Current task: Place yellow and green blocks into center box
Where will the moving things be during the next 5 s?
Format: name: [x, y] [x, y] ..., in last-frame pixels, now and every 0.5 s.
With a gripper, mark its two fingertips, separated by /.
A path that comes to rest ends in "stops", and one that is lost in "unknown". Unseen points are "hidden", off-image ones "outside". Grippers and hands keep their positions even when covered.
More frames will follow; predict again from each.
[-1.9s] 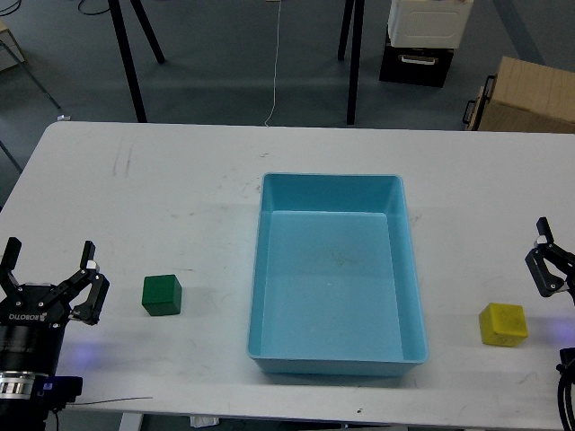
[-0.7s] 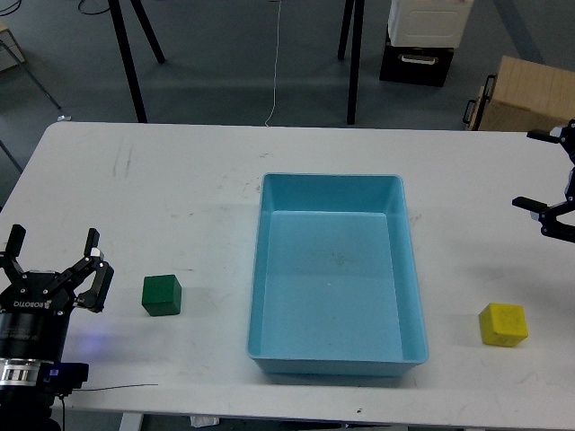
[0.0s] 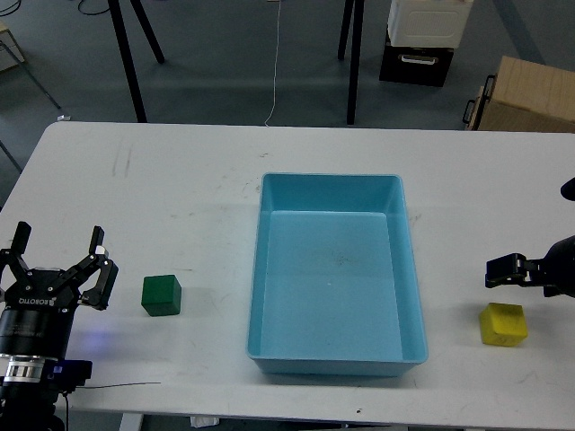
yellow block: [503, 324] [503, 324] [485, 301] [434, 259] [359, 252] [324, 295] stops
robot's left gripper: [33, 224]/[101, 230] [35, 229]/[103, 235] [37, 234]/[104, 239] [38, 234]/[105, 240] [43, 233]/[108, 239] [57, 231]/[122, 239] [56, 226]/[121, 234] [58, 225]/[123, 234] [60, 225]/[125, 235] [46, 218]/[114, 226] outside/[25, 159]
robot's right gripper: [488, 277]/[542, 288] [469, 307]/[521, 316] [486, 326]/[487, 327] [438, 223]/[439, 223] [327, 271]/[357, 267] [317, 240]/[367, 241] [349, 16]/[362, 77] outside/[483, 47] outside outside outside

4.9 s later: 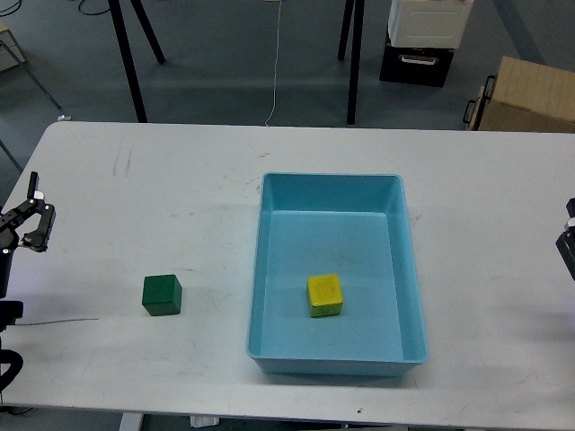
green block: [162, 295] [162, 295] [162, 295] [162, 295] [162, 295] [162, 295] [162, 295] [146, 295] [145, 252] [293, 215] [303, 246]
robot's left gripper: outside/[37, 175] outside/[26, 77] [200, 92]/[181, 140] [225, 244]/[177, 234] [194, 263]/[147, 253] [190, 276]/[144, 267] [180, 290]/[134, 282] [155, 295]/[143, 292] [146, 260]/[146, 260] [298, 208]/[298, 208] [289, 239]/[289, 239]
robot's right gripper: outside outside/[569, 202] outside/[561, 196] outside/[556, 207] outside/[548, 214] outside/[547, 215] outside/[546, 217] outside/[547, 217] outside/[548, 222] outside/[546, 231] outside/[540, 239]

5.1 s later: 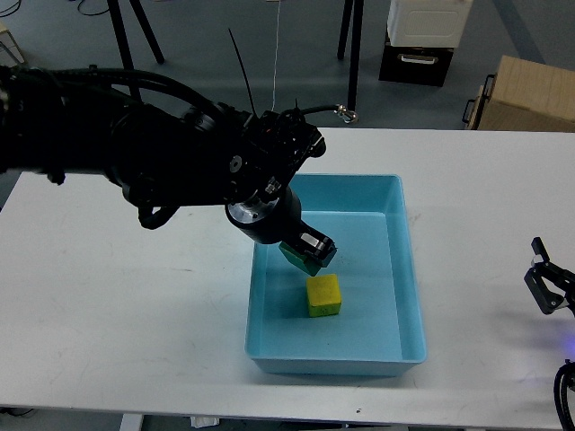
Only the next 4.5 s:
green block: [304, 254] [302, 274] [327, 294] [370, 346] stops
robot's left gripper: [298, 245]/[297, 244] [318, 276]/[293, 265] [345, 272]/[306, 257] [458, 122]/[407, 130] outside outside outside/[54, 70] [32, 210]/[107, 226] [38, 257]/[111, 269] [52, 264]/[123, 276]
robot's right gripper: outside/[540, 239] outside/[541, 241] outside/[541, 242] outside/[543, 241] outside/[542, 233] outside/[536, 215] outside/[542, 213] outside/[563, 234] outside/[565, 245] outside/[564, 258]

